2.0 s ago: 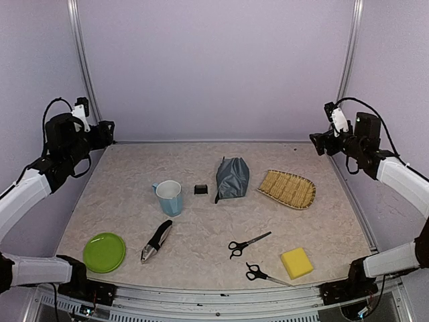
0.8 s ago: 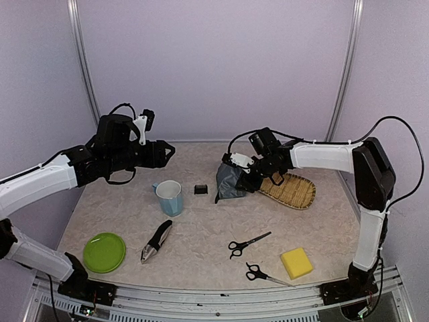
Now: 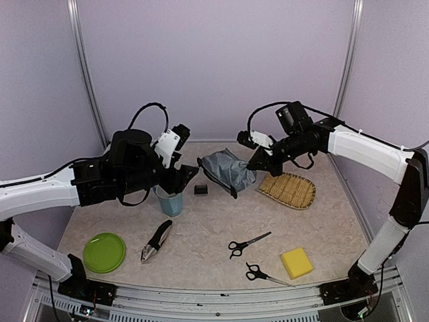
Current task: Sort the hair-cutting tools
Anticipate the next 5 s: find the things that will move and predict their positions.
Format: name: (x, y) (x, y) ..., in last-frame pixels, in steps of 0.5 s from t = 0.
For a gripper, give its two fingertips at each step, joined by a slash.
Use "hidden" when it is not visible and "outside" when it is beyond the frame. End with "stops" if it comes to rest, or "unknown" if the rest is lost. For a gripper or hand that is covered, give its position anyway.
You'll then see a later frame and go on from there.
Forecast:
grey zippered pouch: (228, 171) (242, 199) (245, 202) (247, 201) (250, 197) (244, 205) (243, 206) (250, 203) (250, 201) (251, 198) (253, 195)
robot's left gripper: (180, 157)/(197, 171) (202, 176)/(213, 204) (217, 185)/(223, 213) (224, 196)/(228, 217) (230, 198)/(230, 199) (234, 181)/(234, 181) (229, 204)/(229, 204) (239, 196)/(239, 196) (245, 195)/(245, 195) (209, 194)/(230, 198) (151, 230)/(175, 237)
robot's right gripper: (249, 167)/(249, 167) (261, 190)/(261, 190) (261, 193)/(261, 193) (262, 195)/(262, 195) (264, 193)/(264, 192) (269, 174)/(269, 166) (271, 172)/(274, 166) (259, 175)/(263, 169) (254, 174)/(255, 173) (258, 176)/(258, 176) (260, 172)/(260, 172)

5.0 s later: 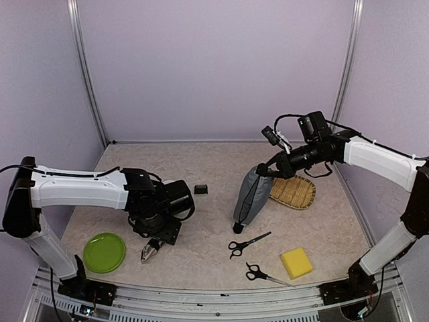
grey zippered pouch: (253, 195) (254, 195) (254, 195) (254, 193) (251, 192) (251, 189) (255, 180) (258, 187) (252, 183) (253, 177) (242, 186)
black and silver hair clipper: (157, 241) (156, 241) (162, 247) (176, 241) (204, 219) (229, 211) (230, 209) (239, 207) (242, 204) (248, 199) (227, 204)
robot's left gripper: (149, 231)/(173, 238) (148, 237)/(165, 242) (155, 241)/(165, 245) (175, 233)/(187, 238) (207, 214)/(218, 221) (232, 206)/(241, 214) (230, 206)/(239, 212) (242, 203)/(251, 209) (244, 199)/(253, 206) (252, 189)/(262, 194) (235, 198)/(244, 203)
robot's right gripper: (260, 172)/(260, 172) (262, 172)/(262, 172) (262, 172)/(262, 172) (261, 171)/(262, 171) (259, 167)/(259, 167) (258, 164)/(258, 164) (258, 166)/(258, 166) (259, 168)/(259, 168) (259, 168)/(259, 168) (260, 167)/(260, 166) (266, 164)/(267, 160)

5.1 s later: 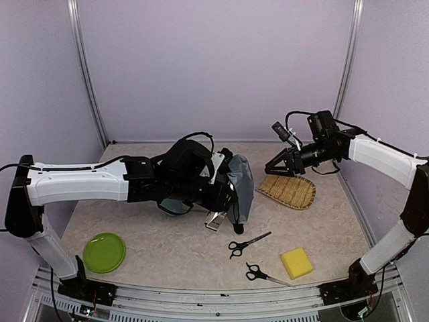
grey zippered pouch: (239, 189) (232, 177) (227, 171) (222, 173) (224, 170) (224, 176) (224, 181) (230, 187) (244, 204) (252, 206) (251, 206)
black and silver hair clipper: (221, 206) (223, 195) (227, 185) (227, 183) (228, 183) (225, 187) (223, 192) (228, 198) (238, 214) (236, 220) (237, 221)
robot's left gripper: (225, 195)/(236, 199) (227, 187)/(237, 185) (225, 171)/(235, 167) (224, 171)/(232, 166) (223, 169)/(231, 163) (218, 176)/(226, 169) (214, 181)/(220, 174) (220, 183)/(226, 175) (237, 205)/(244, 197) (226, 211)/(243, 203) (213, 202)/(227, 210)
robot's right gripper: (266, 171)/(267, 167) (261, 191)/(264, 187) (254, 204)/(257, 201) (241, 207)/(242, 205) (239, 207)/(239, 207) (243, 209)/(243, 209) (243, 210)/(243, 210) (247, 215)/(247, 215) (258, 228)/(258, 228) (263, 226)/(263, 226) (264, 227)/(264, 226)

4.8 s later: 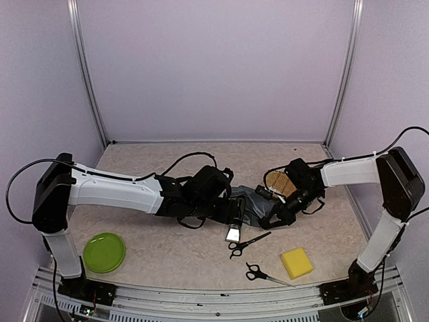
grey zippered pouch: (252, 206) (250, 206) (250, 206) (252, 206) (252, 206) (250, 205) (247, 203) (249, 203) (248, 213) (245, 229) (244, 233)
black and silver hair clipper: (237, 221) (237, 221) (243, 223) (247, 224) (247, 224) hidden hidden hidden hidden (241, 220) (237, 219)
robot's left gripper: (219, 206)/(237, 212) (214, 221)/(227, 229) (231, 232)/(240, 238) (243, 228)/(254, 236) (240, 212)/(244, 230) (248, 222)/(246, 240) (250, 219)/(246, 236) (249, 222)/(246, 232) (246, 195)/(250, 210) (243, 210)/(246, 225) (235, 221)/(239, 234)
robot's right gripper: (264, 227)/(264, 226) (264, 227)/(264, 226) (264, 227)/(264, 227) (264, 229)/(264, 228) (265, 228)/(265, 228) (264, 228)/(264, 228) (264, 229)/(264, 228) (264, 226)/(264, 226) (267, 220)/(267, 219) (261, 240)/(260, 240) (258, 244)/(257, 244)

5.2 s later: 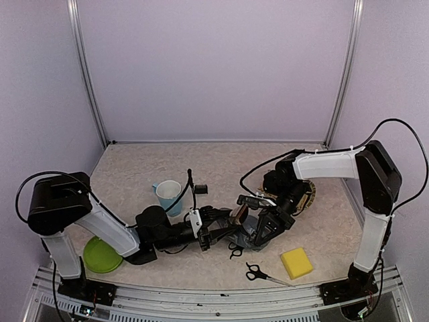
grey zippered pouch: (245, 232) (245, 216) (252, 199) (252, 199) (251, 202) (244, 217) (238, 232) (238, 242) (241, 247) (237, 242) (236, 240)
black and silver hair clipper: (234, 219) (234, 209) (231, 213) (218, 201) (210, 192) (221, 203) (233, 214) (244, 225) (240, 227) (234, 231) (234, 231)
robot's left gripper: (233, 214)/(237, 226) (234, 205)/(239, 218) (227, 210)/(233, 222) (207, 196)/(217, 204) (203, 194)/(213, 201) (207, 196)/(216, 206) (233, 209)/(239, 224) (240, 216)/(244, 231) (232, 222)/(235, 236) (228, 225)/(232, 236) (227, 226)/(232, 237)
robot's right gripper: (257, 245)/(257, 245) (266, 235)/(266, 234) (275, 208)/(277, 198) (259, 216)/(262, 203) (256, 214)/(257, 207) (247, 206)/(247, 205) (237, 223)/(237, 223) (238, 230)/(238, 230) (241, 233)/(241, 233) (245, 211)/(245, 209) (259, 218)/(260, 213)

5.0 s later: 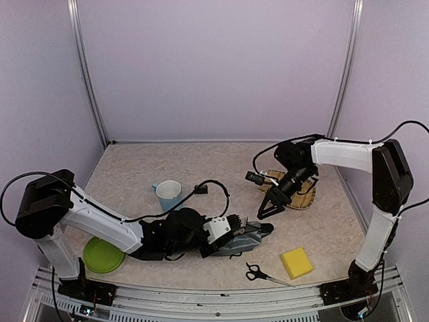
grey zippered pouch: (236, 240) (234, 242) (232, 245) (232, 244) (233, 241) (232, 234) (230, 229) (230, 229) (230, 229) (226, 225) (221, 221)
robot's left gripper: (227, 226)/(232, 237) (226, 229)/(230, 239) (225, 230)/(229, 241) (225, 235)/(228, 247) (233, 226)/(237, 237) (226, 214)/(235, 229) (210, 202)/(224, 214) (188, 230)/(202, 230) (193, 226)/(202, 224) (198, 228)/(199, 228) (175, 215)/(176, 215)
robot's right gripper: (259, 218)/(260, 213) (263, 225)/(263, 224) (263, 231)/(263, 231) (261, 228)/(261, 228) (262, 228)/(262, 228) (263, 217)/(263, 217) (260, 214)/(260, 214) (260, 214)/(260, 214) (259, 214)/(259, 214) (259, 214)/(259, 214) (250, 201)/(250, 201)

